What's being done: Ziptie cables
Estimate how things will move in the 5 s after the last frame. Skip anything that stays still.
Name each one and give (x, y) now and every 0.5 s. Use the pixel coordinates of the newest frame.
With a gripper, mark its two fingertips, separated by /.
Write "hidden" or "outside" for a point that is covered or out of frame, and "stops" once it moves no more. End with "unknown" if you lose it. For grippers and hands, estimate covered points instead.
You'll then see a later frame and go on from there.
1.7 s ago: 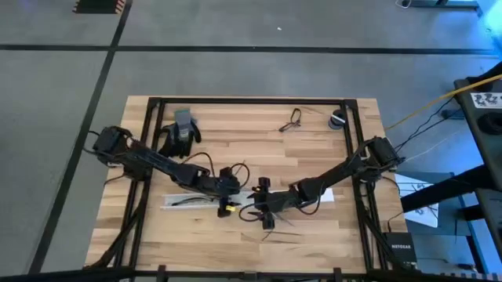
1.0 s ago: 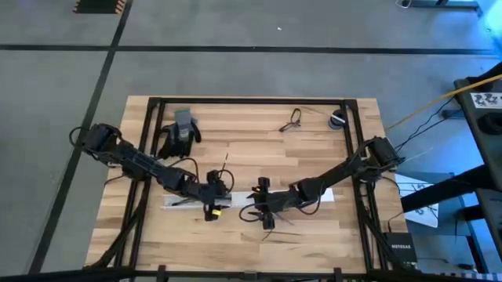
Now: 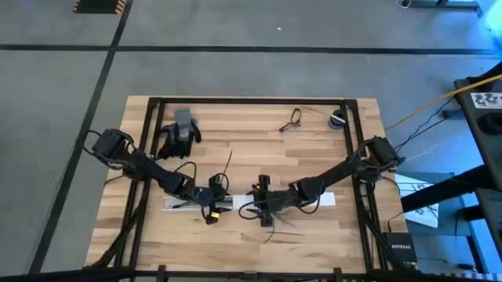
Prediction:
right gripper: (246, 195)/(246, 193) (237, 197)/(237, 194) (229, 199)/(229, 196) (223, 199)/(223, 196) (226, 197)/(226, 194) (238, 195)/(238, 192) (245, 197)/(245, 194) (246, 201)/(246, 198) (238, 202)/(238, 199) (227, 202)/(227, 199) (226, 202)/(226, 199)

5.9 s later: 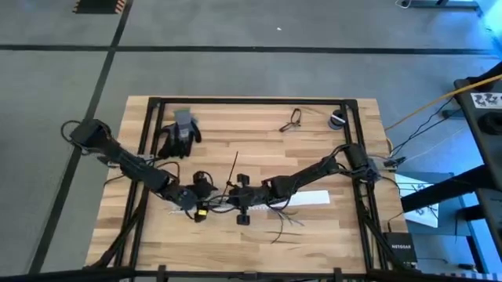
white cable duct cover: (278, 199) (279, 198) (277, 197) (269, 199) (262, 200) (261, 200) (262, 200) (262, 200) (259, 200) (252, 201) (251, 200)
black zip tie: (231, 172) (233, 172) (230, 171) hidden hidden hidden hidden (198, 182) (198, 182) hidden hidden
left gripper: (217, 206)/(218, 190) (217, 211)/(217, 193) (221, 211)/(221, 195) (221, 212)/(221, 196) (222, 213)/(222, 197) (222, 212)/(222, 197) (212, 213)/(212, 197) (207, 213)/(206, 198) (208, 213)/(205, 198) (206, 213)/(204, 198) (203, 214)/(201, 199)
right gripper: (226, 201)/(226, 198) (239, 199)/(239, 196) (247, 201)/(247, 198) (234, 203)/(234, 200) (223, 205)/(223, 202) (220, 206)/(220, 203) (220, 206)/(220, 203) (226, 204)/(226, 201) (230, 204)/(230, 201) (218, 207)/(218, 204) (210, 207)/(210, 204)

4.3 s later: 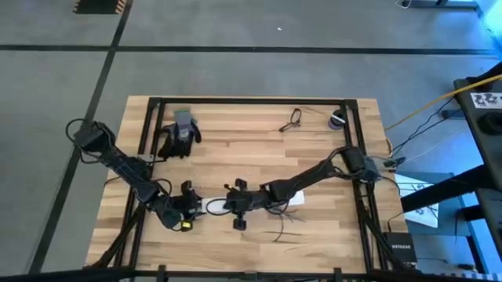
white cable duct cover: (253, 201) (252, 200) (251, 199) (251, 197) (251, 194) (246, 195) (244, 195) stops
bundle of thin cables: (245, 211) (245, 210) (245, 209) (246, 207) (248, 204) (247, 204) (247, 203) (247, 202) (249, 201) stops
left gripper: (206, 213)/(204, 198) (206, 213)/(204, 198) (198, 214)/(196, 199) (196, 213)/(193, 199) (197, 211)/(194, 198) (196, 212)/(193, 198) stops
right gripper: (223, 207)/(223, 204) (210, 208)/(210, 204) (209, 207)/(209, 204) (217, 203)/(217, 200) (228, 199)/(228, 196) (223, 201)/(223, 198) (215, 202)/(215, 199) (207, 204)/(207, 201) (204, 204)/(204, 201) (209, 201)/(209, 197) (221, 197)/(221, 194)

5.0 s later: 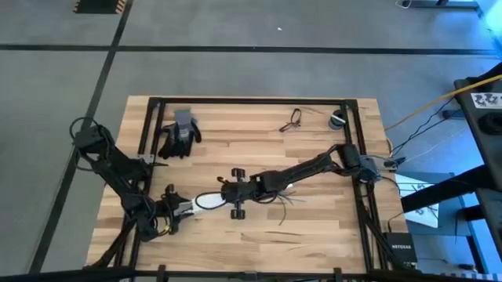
left gripper: (194, 214)/(191, 201) (196, 213)/(194, 199) (199, 213)/(197, 197) (199, 213)/(197, 197) (193, 215)/(193, 199) (187, 219)/(187, 203) (181, 223)/(181, 207) (185, 224)/(184, 207) (190, 227)/(189, 209) (194, 228)/(192, 211) (201, 223)/(200, 206)
right gripper: (221, 197)/(221, 194) (214, 195)/(214, 192) (207, 193)/(207, 189) (205, 193)/(205, 190) (210, 198)/(210, 195) (213, 201)/(213, 198) (215, 202)/(215, 199) (215, 202)/(215, 199) (215, 202)/(215, 199) (215, 204)/(215, 201) (214, 209)/(214, 206)

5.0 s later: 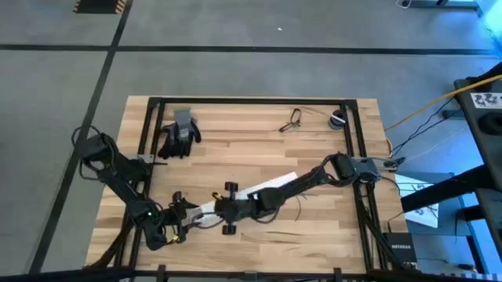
white cable duct cover: (249, 194) (249, 194) (245, 195) (241, 196) stops
left gripper: (201, 223)/(200, 206) (200, 221)/(199, 204) (201, 220)/(197, 204) (202, 219)/(195, 204) (204, 221)/(198, 204) (193, 228)/(191, 211) (195, 226)/(192, 210) stops
right gripper: (214, 209)/(214, 206) (213, 208)/(213, 205) (205, 209)/(205, 206) (198, 209)/(198, 206) (195, 211)/(195, 208) (195, 215)/(195, 211) (205, 211)/(205, 208) (215, 207)/(215, 204) (212, 207)/(212, 204) (206, 209)/(206, 206) (206, 207)/(206, 204)

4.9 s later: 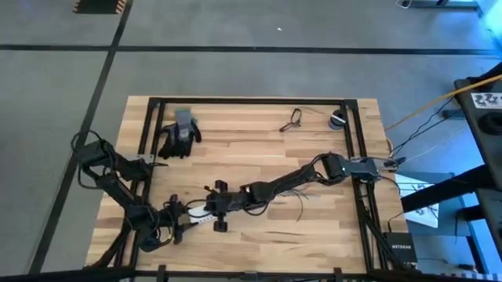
white cable duct cover: (238, 196) (246, 193) (247, 193) (250, 188) (248, 176) (246, 168) stops
slotted grey cable duct base: (239, 200) (246, 197) (248, 197) (251, 192) (248, 179) (246, 171) stops
bundle of thin cables: (260, 197) (267, 192) (267, 192) (269, 187) (266, 178) (263, 173) stops
left gripper: (198, 222)/(194, 208) (192, 229)/(193, 211) (209, 211)/(207, 194) (217, 200)/(213, 187) (221, 185)/(219, 171) (218, 171)/(217, 158) (213, 160)/(212, 152) (207, 149)/(207, 146) (200, 152)/(200, 150) (196, 157)/(196, 155) (195, 158)/(195, 156)
right gripper: (204, 209)/(204, 206) (213, 201)/(213, 197) (251, 185)/(251, 182) (276, 180)/(276, 176) (284, 175)/(284, 171) (288, 167)/(288, 163) (296, 157)/(296, 154) (305, 146)/(305, 144) (311, 144)/(311, 142) (311, 148)/(311, 146) (309, 150)/(309, 148)

